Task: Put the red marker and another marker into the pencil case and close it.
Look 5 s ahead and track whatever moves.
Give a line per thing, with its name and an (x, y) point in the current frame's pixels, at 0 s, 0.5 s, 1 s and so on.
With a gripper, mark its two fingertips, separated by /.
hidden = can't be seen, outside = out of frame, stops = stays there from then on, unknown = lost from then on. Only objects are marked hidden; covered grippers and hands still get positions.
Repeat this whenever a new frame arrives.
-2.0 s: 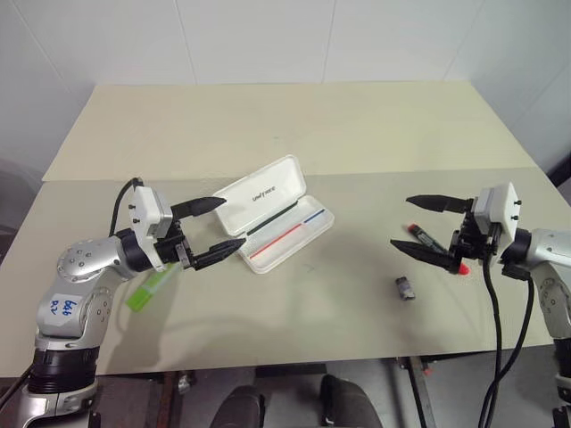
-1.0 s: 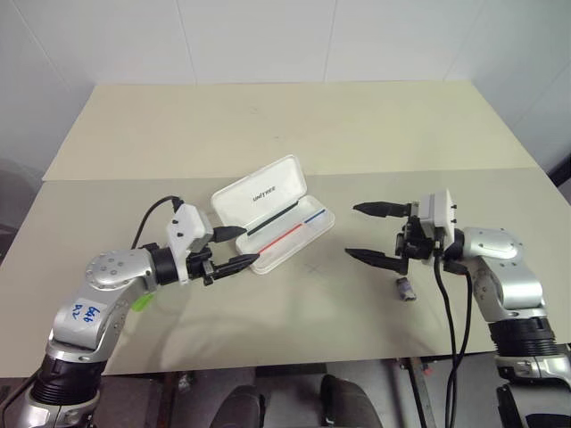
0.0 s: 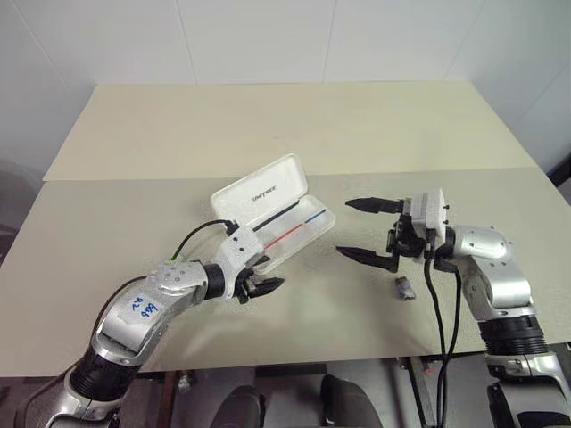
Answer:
white pencil case: (272, 214) (277, 213) (304, 226) (327, 240) (328, 238) (327, 232) (326, 236) stops
left gripper: (270, 258)/(285, 280) (276, 263)/(284, 274) (290, 275)/(294, 282) (302, 284)/(306, 298) (307, 274)/(312, 302) (310, 262)/(319, 302) (307, 266)/(318, 307) (311, 267)/(321, 308) (288, 247)/(299, 289) (265, 227)/(277, 271) (246, 211)/(259, 257)
right gripper: (344, 203)/(335, 248) (363, 209)/(357, 255) (367, 207)/(361, 254) (370, 205)/(363, 251) (372, 204)/(364, 251) (374, 205)/(364, 250) (375, 205)/(368, 250) (385, 198)/(374, 242) (398, 212)/(389, 243) (412, 226)/(404, 244) (423, 237)/(415, 245)

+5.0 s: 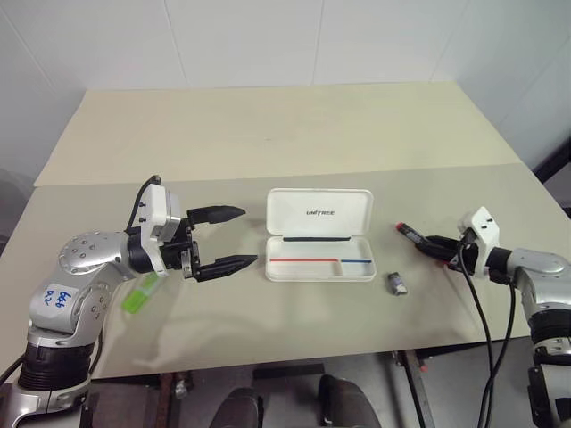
red and black marker: (427, 246) (418, 193) (351, 208) (320, 253) (319, 252) (320, 245) stops
green highlighter: (150, 286) (150, 286) (150, 286) (150, 286) (150, 286) (150, 286) (150, 286) (150, 286) (150, 285) (202, 236) (280, 259)
left gripper: (246, 211)/(259, 257) (233, 216)/(246, 258) (222, 221)/(236, 262) (220, 229)/(235, 270) (217, 230)/(234, 271) (186, 243)/(209, 280) (141, 263)/(171, 295) (131, 274)/(163, 296) (149, 277)/(163, 285) (203, 227)/(214, 243) (282, 250)/(287, 267)
right gripper: (423, 237)/(415, 245) (416, 185)/(406, 194) (350, 201)/(344, 215) (315, 245)/(313, 262) (310, 234)/(313, 267) (326, 218)/(334, 269) (364, 226)/(372, 273) (361, 227)/(370, 276) (355, 213)/(364, 262) (356, 220)/(364, 268) (376, 234)/(380, 282)

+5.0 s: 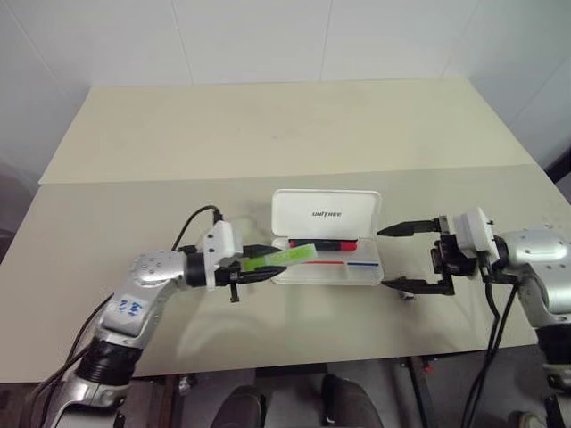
green highlighter: (280, 259) (308, 269) stops
small grey eraser: (403, 287) (403, 287) (403, 287) (403, 287) (403, 287) (403, 287) (403, 287) (404, 286) (404, 281) (387, 273) (371, 266)
left gripper: (282, 250)/(287, 267) (309, 261)/(312, 279) (314, 252)/(317, 286) (317, 246)/(321, 290) (309, 245)/(315, 293) (292, 246)/(294, 299) (281, 240)/(286, 292) (276, 236)/(280, 287) (272, 233)/(277, 282) stops
right gripper: (376, 234)/(380, 282) (393, 240)/(393, 292) (394, 240)/(392, 292) (395, 239)/(392, 291) (407, 242)/(401, 289) (444, 265)/(428, 301) (423, 272)/(397, 297) (408, 274)/(383, 289) (401, 273)/(391, 276) (382, 266)/(376, 274) (364, 260)/(361, 272)

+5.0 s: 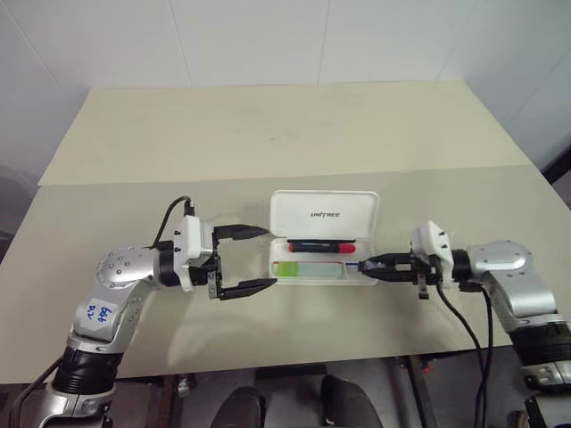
white pencil case: (326, 236) (326, 236) (326, 236) (326, 236) (326, 236) (326, 236) (327, 238) (328, 248) (329, 259) stops
left gripper: (269, 231)/(277, 280) (266, 230)/(276, 278) (265, 227)/(275, 276) (250, 216)/(259, 249) (245, 207)/(250, 225) (239, 199)/(242, 202) (260, 202)/(261, 205) (281, 210)/(279, 215) (310, 241)/(310, 245) (317, 256)/(317, 260) (319, 258)/(319, 261)
right gripper: (364, 260)/(361, 272) (367, 245)/(365, 271) (373, 220)/(374, 265) (398, 219)/(394, 263) (409, 217)/(402, 260) (419, 214)/(410, 257) (417, 213)/(407, 256) (414, 213)/(404, 255) (413, 215)/(402, 257) (410, 216)/(394, 258) (405, 211)/(387, 252)

